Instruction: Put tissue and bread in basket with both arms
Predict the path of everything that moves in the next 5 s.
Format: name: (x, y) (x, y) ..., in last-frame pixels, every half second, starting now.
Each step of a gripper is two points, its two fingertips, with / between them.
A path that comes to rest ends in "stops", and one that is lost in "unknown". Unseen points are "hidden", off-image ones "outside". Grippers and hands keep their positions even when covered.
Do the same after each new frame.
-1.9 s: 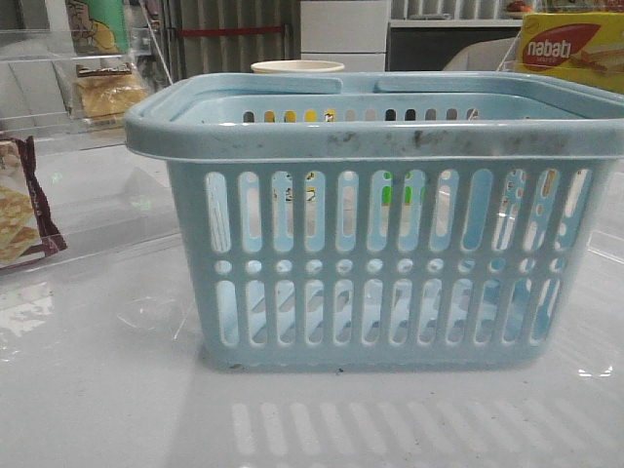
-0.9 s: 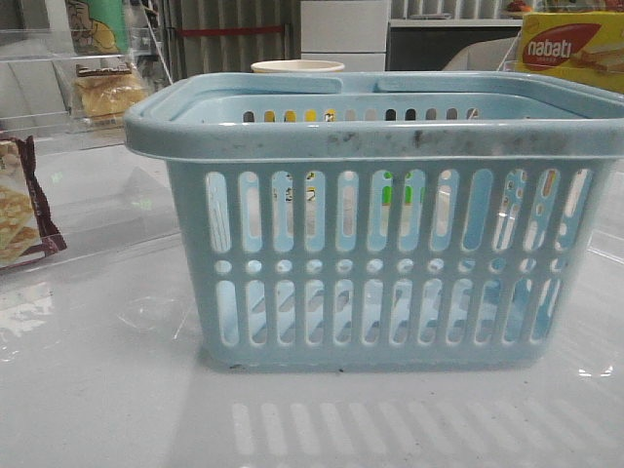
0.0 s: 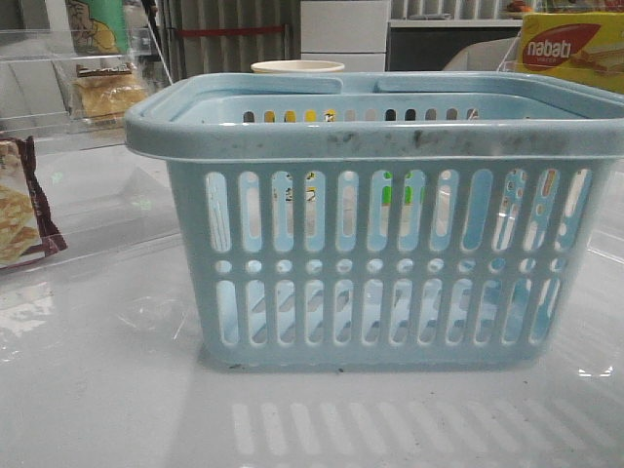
black tissue pack: hidden hidden hidden hidden hidden hidden hidden hidden (437, 27) (415, 202) (441, 264)

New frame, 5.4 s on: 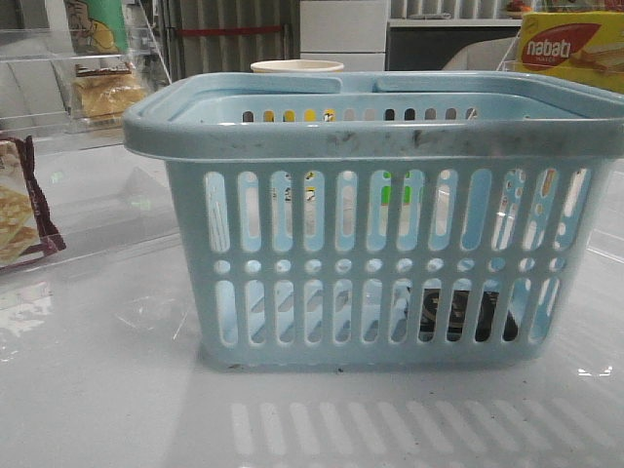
bread in clear wrapper: (105, 90) (105, 90) (105, 90) (105, 90) (105, 90) (103, 91) hidden hidden (332, 140) (314, 248) (320, 267)
left gripper: outside outside outside (97, 61)/(15, 53) (117, 104)/(42, 95) (116, 81)/(77, 105) outside outside (322, 90)/(288, 82) (329, 87)/(272, 72) (310, 35)/(237, 26)

